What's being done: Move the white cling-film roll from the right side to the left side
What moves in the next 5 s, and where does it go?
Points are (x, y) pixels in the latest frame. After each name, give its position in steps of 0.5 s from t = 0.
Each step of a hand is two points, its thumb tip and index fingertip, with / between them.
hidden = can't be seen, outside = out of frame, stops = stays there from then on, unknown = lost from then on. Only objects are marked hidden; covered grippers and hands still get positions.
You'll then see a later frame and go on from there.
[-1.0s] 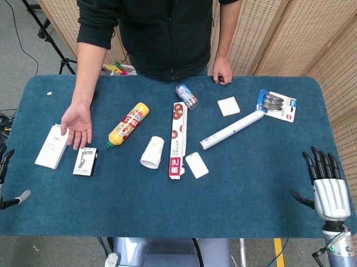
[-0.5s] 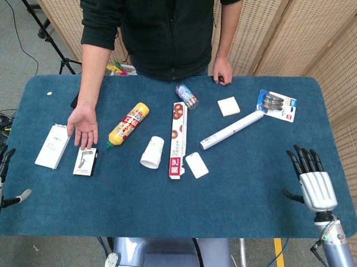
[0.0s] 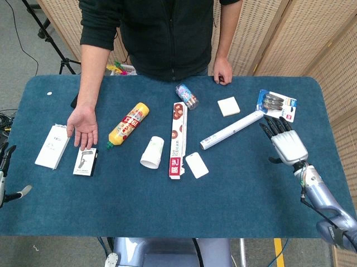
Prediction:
white cling-film roll: (232, 130) (232, 130) (232, 130) (240, 137) (229, 157) (190, 186) (169, 195) (156, 184) (147, 176) (143, 174) (141, 173)
white paper cup: (152, 152) (152, 152) (152, 152) (152, 152) (152, 152) (152, 152) (152, 152) (152, 152) (148, 150) (142, 147) (139, 145)
left robot hand: (31, 186)/(16, 146) (32, 184)/(18, 144) (33, 181)/(19, 142) (34, 182)/(20, 142) (36, 184)/(22, 144) (34, 185)/(21, 144) (34, 185)/(21, 145) (34, 186)/(22, 145) (37, 186)/(25, 145) (45, 187)/(38, 146) (63, 188)/(71, 153)
right robot hand: (269, 159)/(260, 123) (255, 151)/(244, 122) (235, 142)/(228, 116) (236, 142)/(229, 124) (228, 165)/(218, 145) (186, 195)/(175, 180) (162, 206)/(152, 191) (153, 197)/(140, 181) (168, 181)/(154, 163) (234, 178)/(229, 148) (281, 187)/(288, 149)

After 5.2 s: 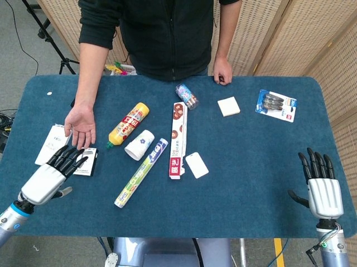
white cling-film roll: (141, 173) (141, 173) (141, 173) (144, 176) (147, 180) (146, 196) (138, 173) (98, 140) (59, 121) (67, 127) (71, 132)
long red and white box: (178, 141) (178, 141) (178, 141) (178, 141) (178, 141) (186, 140) stops
left robot hand: (71, 189)/(88, 157) (105, 186)/(131, 179) (129, 201)/(155, 197) (131, 209)/(139, 203) (128, 213)/(137, 205) (118, 208)/(138, 200) (98, 189)/(117, 176) (69, 156)/(69, 140) (36, 139)/(31, 123) (43, 142)/(39, 128) (47, 151)/(42, 135)
right robot hand: (288, 191)/(299, 153) (293, 189)/(305, 150) (295, 188)/(308, 150) (295, 189)/(308, 150) (293, 189)/(306, 151) (291, 190)/(305, 151) (290, 191)/(302, 152) (288, 192)/(298, 153) (285, 193)/(293, 154) stops

